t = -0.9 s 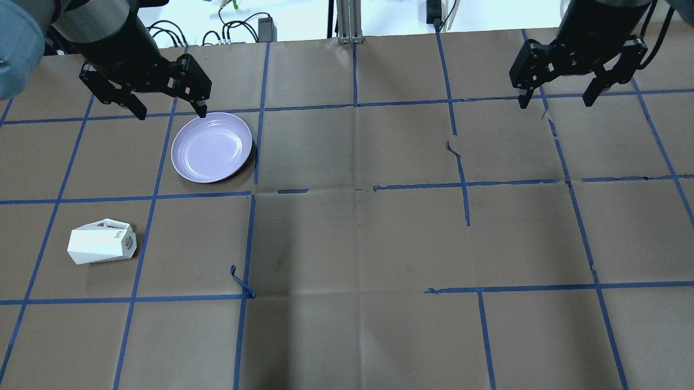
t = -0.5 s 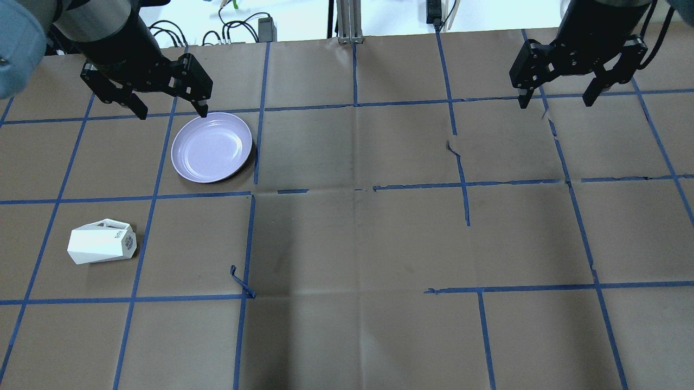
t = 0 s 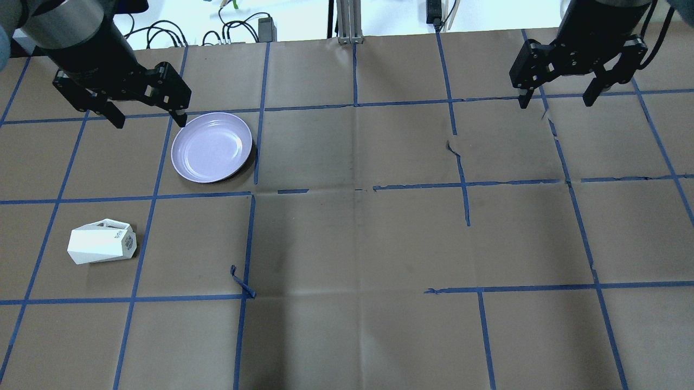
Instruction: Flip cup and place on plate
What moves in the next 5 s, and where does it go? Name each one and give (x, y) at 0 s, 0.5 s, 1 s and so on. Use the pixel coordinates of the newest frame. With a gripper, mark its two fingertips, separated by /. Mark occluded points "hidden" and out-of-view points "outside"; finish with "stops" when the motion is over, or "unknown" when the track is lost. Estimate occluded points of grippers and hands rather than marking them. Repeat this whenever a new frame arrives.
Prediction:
white faceted cup: (102, 243) (102, 243) (102, 243) (102, 243) (102, 243) (102, 243) (102, 243) (100, 241) (89, 231) (111, 191) (133, 152)
robot's left gripper: (124, 124)/(182, 123) (46, 130)/(101, 139) outside/(22, 166) outside/(1, 196) (18, 212)/(32, 205) (60, 220)/(66, 213) (85, 234)/(85, 224) (96, 238)/(95, 232) (81, 225)/(81, 224) (78, 188)/(79, 187) (126, 143)/(129, 142)

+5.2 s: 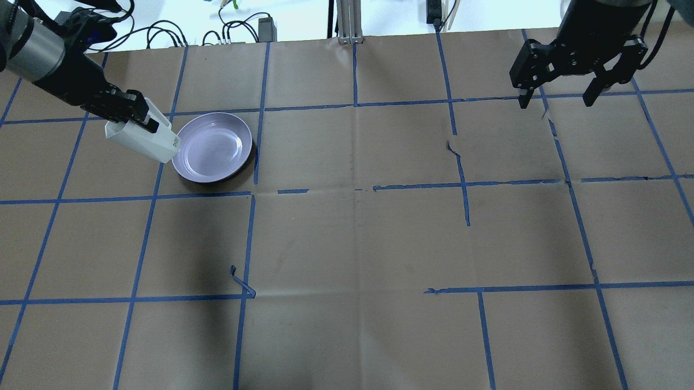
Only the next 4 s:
white faceted cup: (143, 134) (168, 130) (188, 136) (197, 143) stops
robot's left gripper: (152, 129)/(156, 129) (187, 122)/(191, 124) (204, 134)/(208, 136) (210, 141)/(215, 143) (205, 140)/(216, 144) (189, 126)/(222, 133) (176, 115)/(222, 115) (156, 128)/(212, 126) (151, 132)/(208, 130)

